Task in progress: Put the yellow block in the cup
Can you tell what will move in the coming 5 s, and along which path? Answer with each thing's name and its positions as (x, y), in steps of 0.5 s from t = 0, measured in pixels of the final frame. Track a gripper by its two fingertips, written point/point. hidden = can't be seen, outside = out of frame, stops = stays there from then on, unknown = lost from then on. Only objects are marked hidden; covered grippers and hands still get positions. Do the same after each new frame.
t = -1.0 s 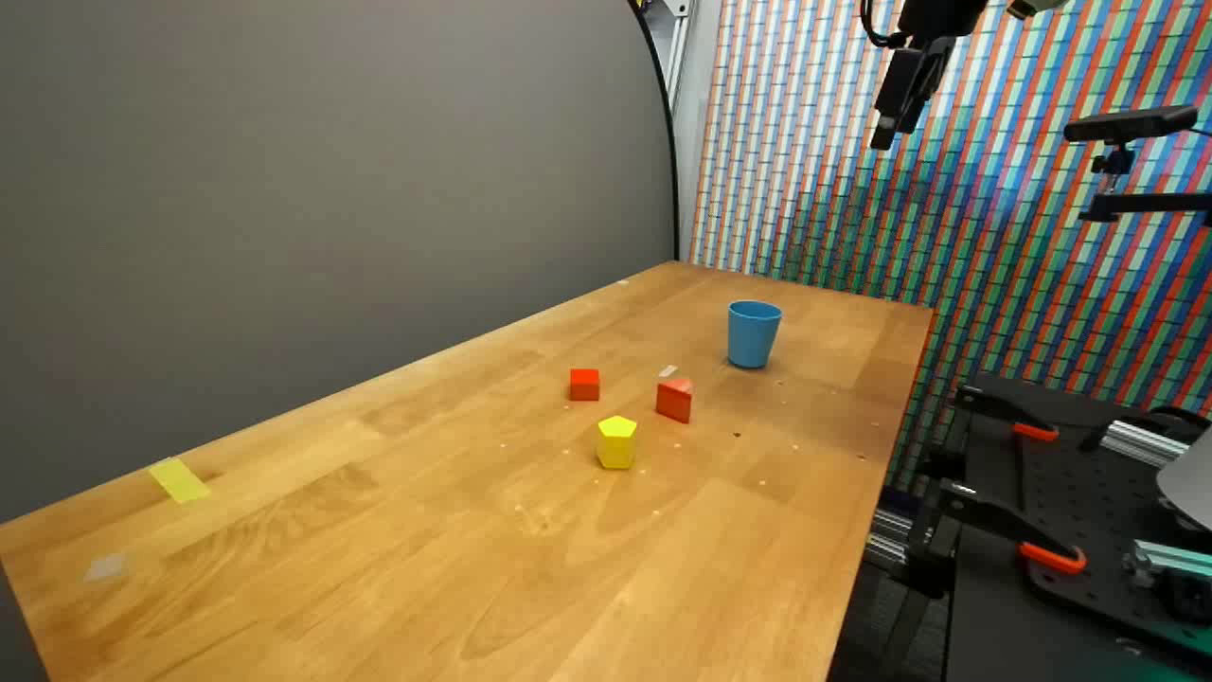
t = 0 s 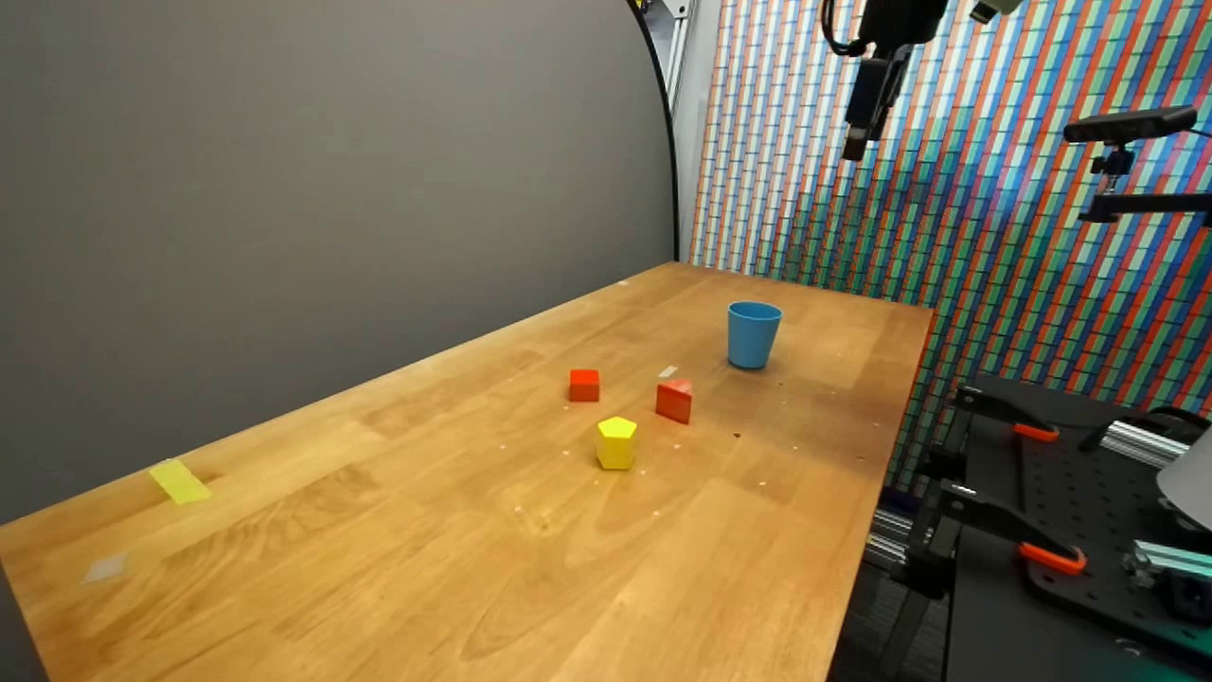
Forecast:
yellow pentagonal block: (615, 443) (615, 443) (615, 443) (615, 443) (615, 443) (612, 433) (629, 399) (682, 344) (734, 289) hidden hidden
gripper: (869, 140)/(852, 159) (747, 207)/(747, 230) (658, 296)/(664, 320) (631, 374)/(641, 396) (617, 416)/(635, 444) (617, 438)/(633, 461) (610, 385)/(617, 402) (683, 273)/(681, 287) (754, 271)/(745, 280) (763, 295)/(749, 301) (770, 282)/(743, 295)

